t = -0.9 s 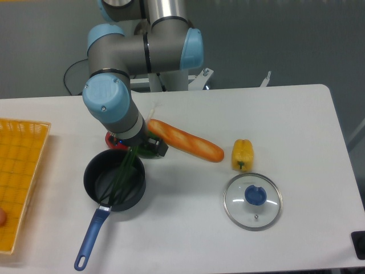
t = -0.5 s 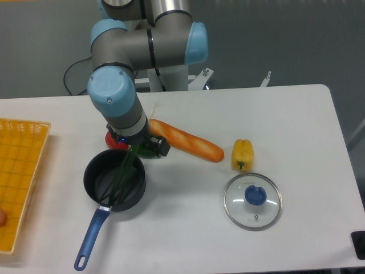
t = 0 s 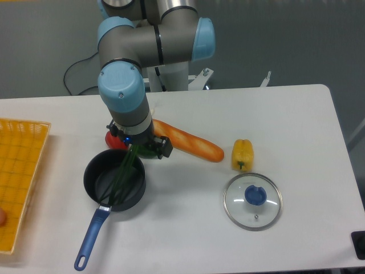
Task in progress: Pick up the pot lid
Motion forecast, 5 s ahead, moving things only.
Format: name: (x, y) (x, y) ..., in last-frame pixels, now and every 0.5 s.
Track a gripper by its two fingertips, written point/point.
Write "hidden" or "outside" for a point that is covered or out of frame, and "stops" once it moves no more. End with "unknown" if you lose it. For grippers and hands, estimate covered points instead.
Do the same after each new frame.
gripper: (161, 156)/(130, 144) (164, 167)/(132, 158) (181, 168)/(148, 161) (214, 166)/(181, 159) (244, 165)/(212, 161) (252, 177)/(220, 173) (268, 183)/(236, 181) (272, 194)/(240, 191) (274, 199)/(243, 195) stops

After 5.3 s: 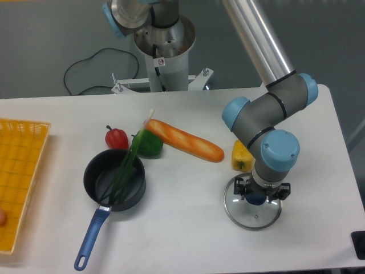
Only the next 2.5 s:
glass pot lid with blue knob: (253, 201) (253, 201) (254, 203) (236, 196) (209, 180) (190, 173)
gripper: (267, 199)/(245, 197) (264, 199)/(247, 197) (267, 201)/(250, 199) (245, 193)/(228, 190) (214, 176)/(197, 170) (194, 172)/(177, 165)

